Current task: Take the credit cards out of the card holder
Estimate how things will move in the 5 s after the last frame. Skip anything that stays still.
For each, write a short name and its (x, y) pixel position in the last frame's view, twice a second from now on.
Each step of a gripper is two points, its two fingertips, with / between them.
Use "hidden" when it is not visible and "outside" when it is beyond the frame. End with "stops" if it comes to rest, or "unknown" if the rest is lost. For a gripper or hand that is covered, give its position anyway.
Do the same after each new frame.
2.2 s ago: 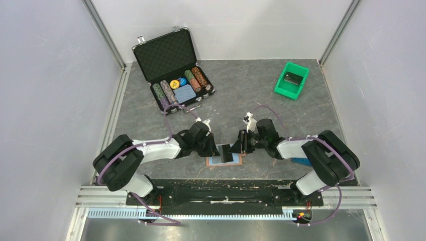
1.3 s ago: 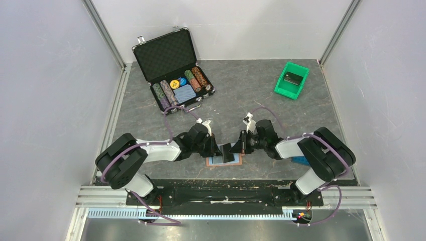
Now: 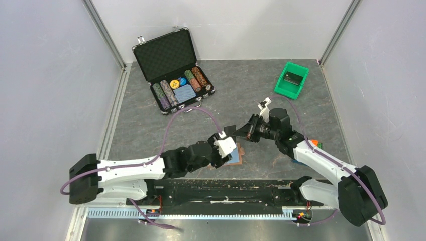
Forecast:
black credit card 1: (230, 134) (230, 139) (230, 144) hidden (224, 136) (229, 147) (235, 159) (237, 160) (235, 155) (230, 146) (230, 137)
robot's left gripper: (223, 142)/(230, 153) (226, 140)/(231, 152) (228, 146)/(228, 147) (223, 146)/(223, 146) (215, 136)/(215, 136) (226, 149)/(226, 149) (229, 159)/(229, 159) (233, 159)/(233, 159) (228, 145)/(229, 147) (220, 142)/(227, 149) (223, 136)/(230, 140)
robot's right gripper: (233, 134)/(233, 134) (233, 139)/(233, 139) (233, 141)/(233, 141) (232, 135)/(236, 139) (240, 127)/(246, 123) (233, 138)/(234, 132) (233, 145)/(232, 140) (231, 148)/(231, 147) (231, 144)/(231, 144) (230, 127)/(230, 127) (236, 124)/(236, 124)

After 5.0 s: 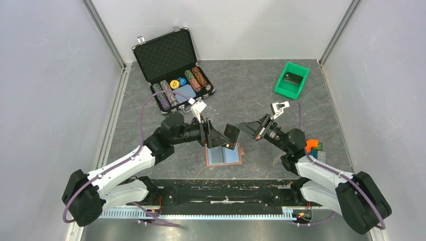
black credit card 1: (230, 136) (233, 139) (235, 142) (231, 152) (229, 157) (229, 159) stops
robot's left gripper: (223, 136)/(230, 140) (229, 135)/(231, 135) (230, 141)/(230, 141) (227, 151)/(227, 151) (226, 156)/(226, 156) (225, 156)/(225, 156) stops
robot's right gripper: (236, 124)/(236, 124) (242, 124)/(242, 124) (245, 131)/(243, 131) (239, 128)/(240, 125) (237, 142)/(238, 139) (236, 150)/(236, 147) stops

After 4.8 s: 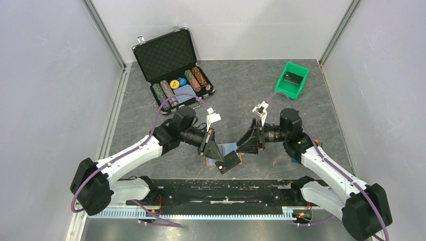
black credit card 1: (228, 162) (228, 162) (233, 146) (241, 119) (286, 91) (299, 73) (295, 72) (294, 73) (293, 74) stops
robot's left gripper: (224, 159)/(224, 159) (224, 159)/(224, 159) (224, 157)/(225, 158) (207, 144)/(218, 152) (182, 132)/(199, 140) (176, 129)/(193, 136) (174, 128)/(192, 135) (175, 128)/(193, 136) (175, 129)/(193, 136) (175, 129)/(193, 136) (175, 133)/(193, 138)
robot's right gripper: (236, 150)/(236, 144) (235, 154)/(235, 151) (235, 153)/(235, 153) (246, 120)/(246, 120) (292, 90)/(292, 90) (305, 71)/(305, 71) (301, 71)/(301, 71) (299, 70)/(299, 70) (300, 69)/(300, 69) (302, 68)/(304, 70) (301, 68)/(304, 71)

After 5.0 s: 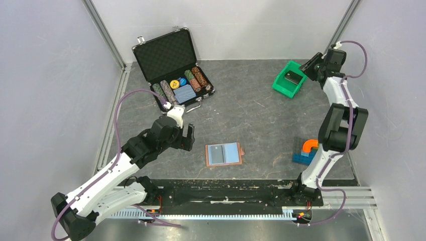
robot's left gripper: (175, 133)/(193, 138) (163, 130)/(183, 133) (159, 131)/(179, 134) (149, 131)/(170, 131) (149, 131)/(170, 131) (152, 132)/(172, 133) (178, 143)/(194, 145) (206, 152)/(208, 152) (216, 152)/(217, 151) (225, 152)/(226, 152) (229, 148)/(234, 148)
robot's right gripper: (300, 68)/(304, 71) (262, 109)/(268, 111) (224, 147)/(235, 144) (211, 156)/(226, 150) (211, 158)/(225, 152) (214, 157)/(223, 154) (219, 158)/(225, 156) (223, 160)/(226, 159) (225, 158)/(227, 158) (230, 154)/(234, 154) (230, 148)/(236, 147)

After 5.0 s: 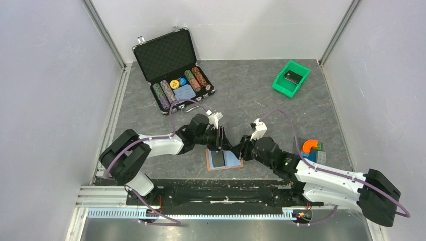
robot's left gripper: (229, 149)/(234, 149) (219, 139)/(222, 139) (212, 154)/(212, 154) (212, 158)/(212, 158) stops
robot's right gripper: (231, 148)/(236, 147) (228, 151)/(231, 150) (224, 156)/(227, 155) (223, 156)/(225, 155) (224, 159)/(226, 158) (224, 160)/(225, 160) stops

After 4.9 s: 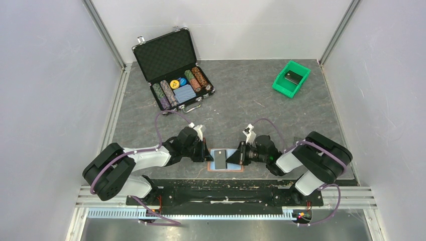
black credit card 2: (221, 159) (225, 159) (231, 154) (231, 150) (228, 153) (226, 158) (228, 152) (232, 137) (231, 134) (231, 132) (234, 120)
robot's left gripper: (213, 159)/(213, 159) (213, 160)/(213, 160) (210, 162)/(212, 162) (211, 148)/(221, 149) (213, 144)/(223, 147) (224, 150)/(225, 150) (226, 146)/(226, 146) (226, 131)/(226, 131) (225, 129)/(225, 129) (220, 133)/(226, 129) (204, 132)/(218, 131)
robot's right gripper: (226, 161)/(226, 161) (231, 160)/(231, 160) (237, 154)/(237, 154) (238, 146)/(238, 146) (234, 153)/(234, 153) (233, 156)/(233, 156) (234, 147)/(238, 143) (237, 144)/(239, 144) (236, 140)/(237, 140) (236, 139)/(236, 139) (240, 127)/(240, 127)

